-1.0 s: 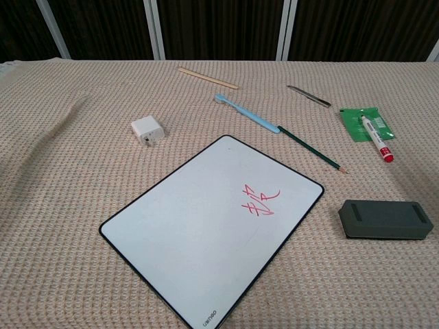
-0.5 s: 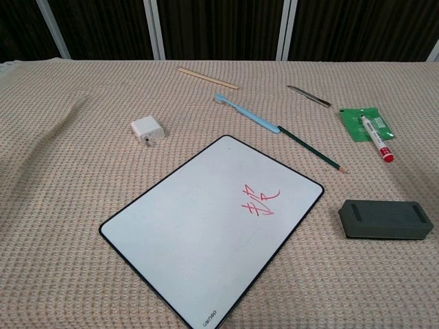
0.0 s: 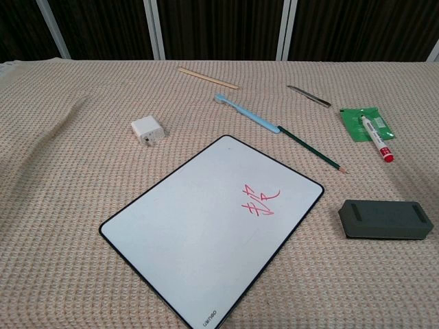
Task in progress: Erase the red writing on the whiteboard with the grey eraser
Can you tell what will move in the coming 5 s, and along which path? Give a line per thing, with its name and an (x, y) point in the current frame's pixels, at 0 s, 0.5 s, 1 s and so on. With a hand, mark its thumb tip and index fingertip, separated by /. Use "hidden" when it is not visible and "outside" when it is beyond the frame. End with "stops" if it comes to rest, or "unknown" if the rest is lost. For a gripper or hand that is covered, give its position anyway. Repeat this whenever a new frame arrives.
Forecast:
grey eraser: (385, 219) (385, 219) (385, 219) (385, 219) (387, 222) (362, 203) (283, 165) (233, 177) (242, 194) (265, 210) (264, 183)
right robot hand: outside outside (431, 244)/(379, 162) (391, 243)/(353, 188) (379, 236)/(357, 204) (353, 217)/(335, 184) (274, 178)/(260, 147) (224, 188)/(210, 161) (235, 208)/(218, 179) (259, 226)/(239, 196) (256, 195)/(241, 168)

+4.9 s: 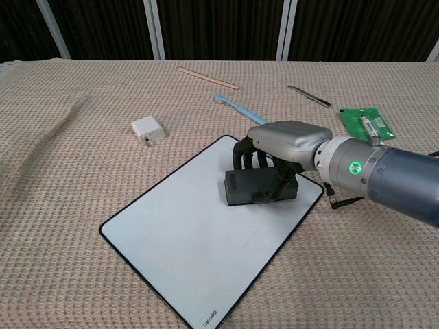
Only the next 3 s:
grey eraser: (261, 186) (275, 171) (303, 188) (351, 182) (382, 176) (390, 180) (390, 180)
right robot hand: (253, 198)/(238, 171) (266, 183)/(253, 157) (295, 201)/(277, 174) (341, 194)/(324, 167) (378, 189)/(350, 149) (411, 168)/(372, 115) (438, 130)/(401, 76)

